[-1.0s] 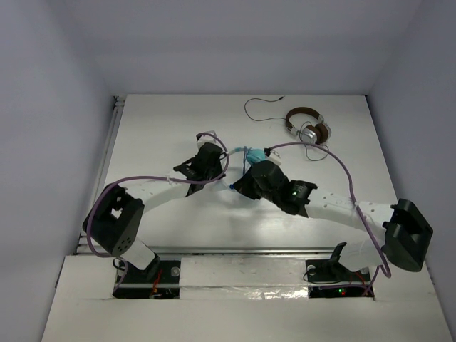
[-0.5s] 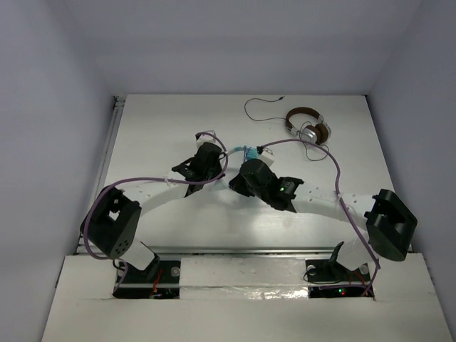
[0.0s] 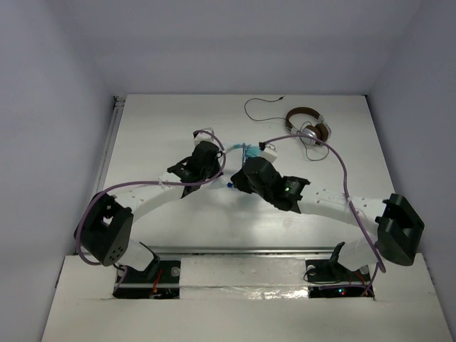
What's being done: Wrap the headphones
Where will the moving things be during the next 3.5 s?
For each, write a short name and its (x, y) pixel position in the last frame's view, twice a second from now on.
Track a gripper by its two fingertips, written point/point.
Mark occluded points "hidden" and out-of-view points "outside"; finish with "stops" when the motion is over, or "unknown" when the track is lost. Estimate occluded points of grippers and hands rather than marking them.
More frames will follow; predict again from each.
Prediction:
robot's left gripper: (216, 167)/(219, 166) (217, 165)/(220, 164) (216, 164)/(219, 164) (217, 166)/(220, 166) (209, 174)/(212, 174) (220, 166)/(223, 166) (211, 153)/(229, 151) (187, 134)/(211, 131)
robot's right gripper: (232, 177)/(232, 177) (226, 185)/(226, 185) (233, 178)/(233, 178) (237, 162)/(237, 162) (296, 178)/(296, 178) (293, 180)/(295, 180) (307, 166)/(318, 169) (330, 157)/(348, 166)

